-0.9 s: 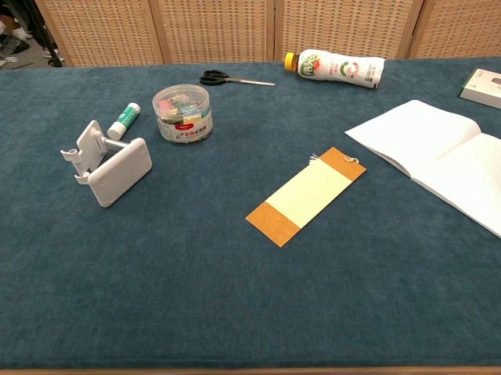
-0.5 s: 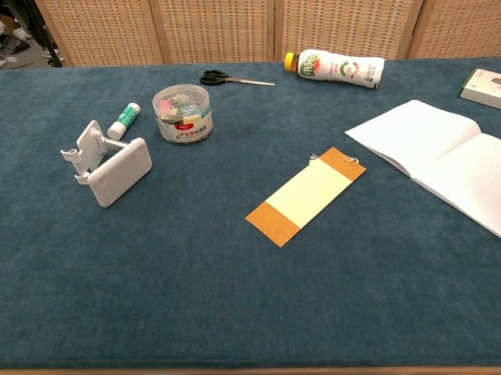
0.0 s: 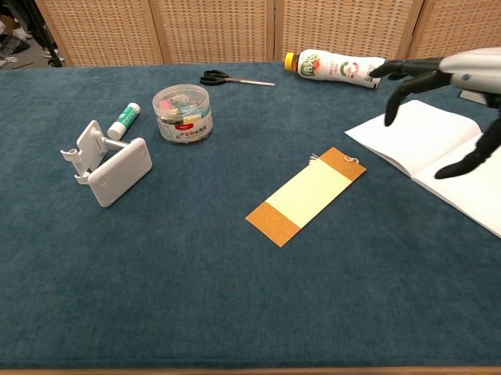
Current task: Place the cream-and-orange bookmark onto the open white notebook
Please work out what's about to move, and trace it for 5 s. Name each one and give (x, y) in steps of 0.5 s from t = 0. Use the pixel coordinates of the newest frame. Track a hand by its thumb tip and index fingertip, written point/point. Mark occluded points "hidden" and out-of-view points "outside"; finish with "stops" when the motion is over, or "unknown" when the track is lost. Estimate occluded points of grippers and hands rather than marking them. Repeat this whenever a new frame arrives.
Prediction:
cream-and-orange bookmark: (307, 195) (307, 195) (307, 195) (307, 195) (307, 195) (307, 195) (331, 135) (425, 58) (480, 82) (481, 129) (476, 140)
silver-and-black robot hand: (436, 176)/(387, 124) (358, 187)/(320, 148) (345, 198)/(307, 161) (335, 207)/(297, 172) (328, 210)/(291, 175) (327, 211)/(292, 177) (351, 152)/(315, 117) (447, 73)/(415, 40) (499, 98)/(472, 65) (499, 147)/(469, 116) (498, 157)/(461, 129)

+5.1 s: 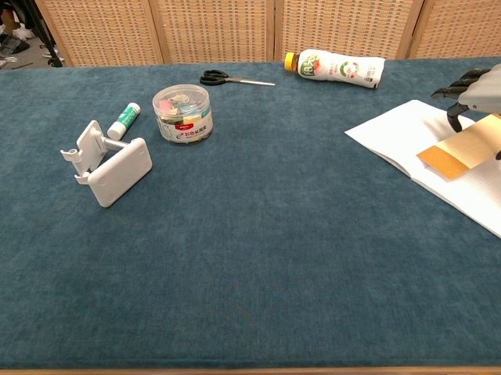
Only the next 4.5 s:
cream-and-orange bookmark: (474, 141) (466, 154) (474, 156) (477, 159) (476, 162) (473, 163) stops
silver-and-black robot hand: (497, 158)/(460, 131) (487, 168)/(447, 143) (496, 166)/(455, 143) (499, 170)/(458, 146) (498, 173)/(456, 150) (497, 174)/(450, 148) (497, 166)/(446, 136) (499, 141)/(458, 105) outside outside

